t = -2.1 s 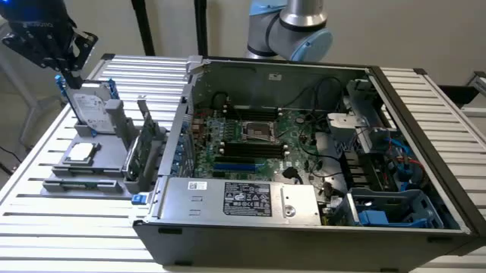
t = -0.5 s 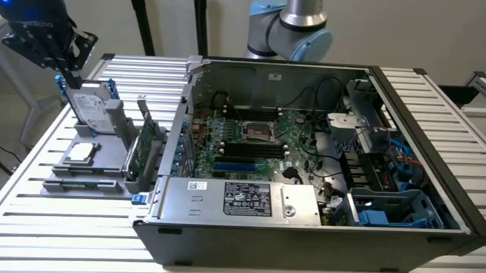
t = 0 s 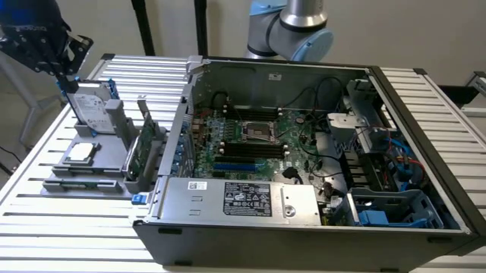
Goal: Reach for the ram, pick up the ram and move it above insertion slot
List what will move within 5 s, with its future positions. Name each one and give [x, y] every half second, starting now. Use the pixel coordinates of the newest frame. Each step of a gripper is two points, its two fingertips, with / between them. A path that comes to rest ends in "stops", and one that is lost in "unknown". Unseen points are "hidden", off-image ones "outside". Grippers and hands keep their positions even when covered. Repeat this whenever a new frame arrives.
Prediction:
gripper: [75, 89]/[75, 89] [68, 95]/[68, 95] [65, 100]/[64, 100] [61, 107]/[61, 107] [58, 114]/[58, 114] [58, 115]/[58, 115] stops

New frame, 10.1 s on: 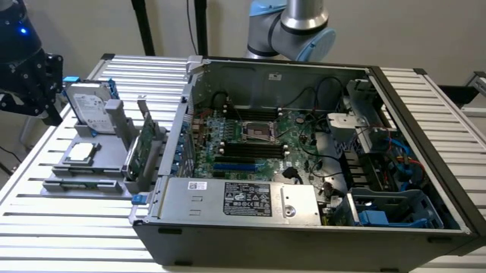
gripper: [56, 123]/[56, 124] [57, 123]/[55, 124] [61, 118]/[51, 130] [64, 120]/[52, 135] [66, 125]/[54, 140] [67, 131]/[56, 145] [69, 135]/[58, 149] [70, 138]/[61, 153] [71, 142]/[63, 157] [70, 145]/[63, 160] [70, 149]/[63, 164]

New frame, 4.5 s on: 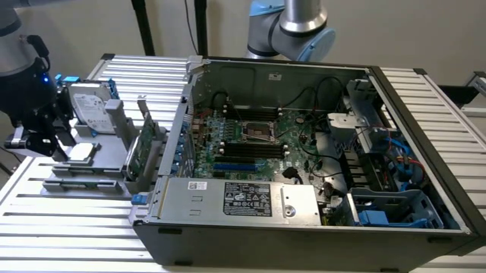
gripper: [70, 145]/[63, 160] [70, 149]/[63, 164] [70, 153]/[63, 168] [71, 157]/[64, 171] [72, 160]/[66, 175] [74, 163]/[69, 178] [76, 166]/[71, 180] [78, 169]/[73, 183] [79, 171]/[74, 186] stops

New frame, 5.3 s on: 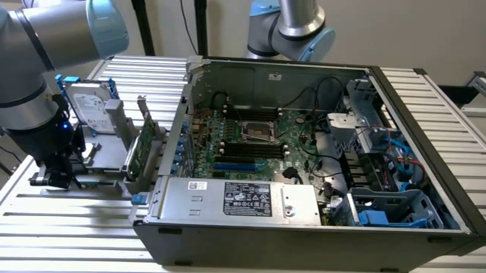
gripper: [81, 175]/[75, 189] [83, 176]/[77, 191] [85, 177]/[79, 192] [86, 178]/[80, 192] [86, 178]/[81, 192] [87, 178]/[81, 192] [85, 183]/[84, 187] stops

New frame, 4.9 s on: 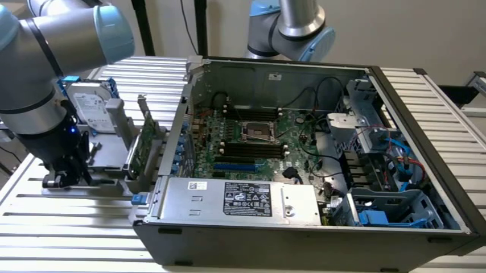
green RAM stick: [81, 184] [77, 177] [72, 170] [69, 164] [71, 156] [76, 147] [81, 137] [88, 127] [95, 118] [106, 112] [121, 110]
gripper: [85, 184]/[85, 185] [83, 179]/[82, 181] [78, 173]/[77, 174] [73, 166]/[72, 167] [73, 158]/[72, 160] [80, 149]/[79, 151] [86, 140]/[86, 142] [94, 131]/[93, 133] [102, 121]/[102, 123] [114, 112]/[113, 113] [129, 109]/[128, 111]

